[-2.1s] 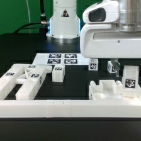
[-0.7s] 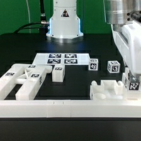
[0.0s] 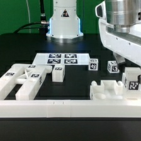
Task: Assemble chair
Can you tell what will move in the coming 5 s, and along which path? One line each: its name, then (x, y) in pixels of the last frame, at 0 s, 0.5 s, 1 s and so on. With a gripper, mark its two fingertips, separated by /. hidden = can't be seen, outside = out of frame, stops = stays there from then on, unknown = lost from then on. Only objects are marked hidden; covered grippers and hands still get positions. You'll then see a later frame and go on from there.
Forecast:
gripper: (124, 71)/outside (118, 72)/outside (115, 74)/outside (115, 76)/outside (124, 76)/(137, 76) (126, 75)/(139, 77) (131, 75)/(140, 80) (134, 76)/(139, 81) (134, 74)/(140, 83) (128, 73)/outside (121, 74)/outside

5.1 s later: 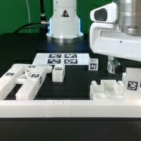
gripper: (120, 74)/outside (117, 76)/outside (125, 77)/(139, 77) (126, 76)/(140, 78) (128, 75)/(139, 80) (131, 76)/(137, 81) (132, 75)/(137, 83) (126, 73)/outside (121, 73)/outside (118, 76)/outside (124, 77)/outside

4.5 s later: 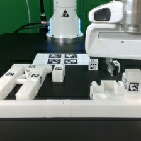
white chair leg: (133, 86) (133, 86) (132, 86) (131, 86) (131, 86) (132, 86) (132, 86) (132, 86) (132, 86) (131, 86) (128, 86)
white chair seat: (115, 94) (115, 94) (114, 94) (114, 94) (114, 94) (114, 94) (114, 94) (114, 94) (114, 94) (113, 93) (112, 93)
gripper: (118, 76)/outside (124, 77)/outside (125, 77)/(139, 77) (127, 76)/(140, 78) (129, 75)/(139, 79) (129, 74)/(140, 81) (124, 73)/outside (121, 74)/outside (118, 76)/outside (118, 78)/outside (126, 77)/(138, 76)

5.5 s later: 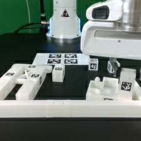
white chair leg: (126, 85) (118, 85) (121, 85) stops
white chair seat: (110, 92) (103, 91) (106, 92) stops
gripper: (122, 76)/(136, 77) (114, 75)/(127, 78) (106, 70)/(136, 75) (97, 56)/(126, 58) (87, 53)/(114, 54) (54, 58)/(79, 59) (52, 60)/(77, 61) (46, 62)/(70, 62) (47, 61)/(70, 61) (49, 67)/(72, 67) (48, 72)/(71, 72)

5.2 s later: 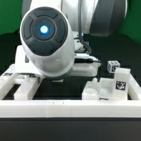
white chair leg: (59, 72) (59, 70) (60, 67) (60, 64) (60, 61) (60, 58) (59, 64) (68, 67) (79, 68) (90, 68) (92, 71)
gripper: (48, 74)/(71, 74) (52, 75)/(66, 75) (53, 75)/(63, 75) (57, 54)/(68, 55) (55, 61)/(67, 61) (54, 54)/(66, 54) (51, 58)/(64, 58) (67, 57)/(81, 57) (75, 57)/(89, 58) (84, 57)/(98, 57) (86, 59)/(99, 59)

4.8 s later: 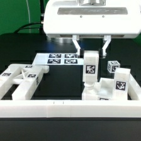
white chair leg: (91, 69) (93, 74) (92, 76) (93, 79) (92, 78) (91, 78) (91, 78) (91, 78) (91, 78) (91, 78) (90, 78)
gripper: (84, 57)/(98, 57) (88, 61)/(101, 61) (86, 64)/(99, 65) (87, 68)/(100, 68) (80, 67)/(106, 69) (79, 62)/(109, 63) (80, 59)/(110, 59) (78, 63)/(107, 63) (76, 66)/(105, 67) (84, 70)/(97, 70) (84, 70)/(97, 71)

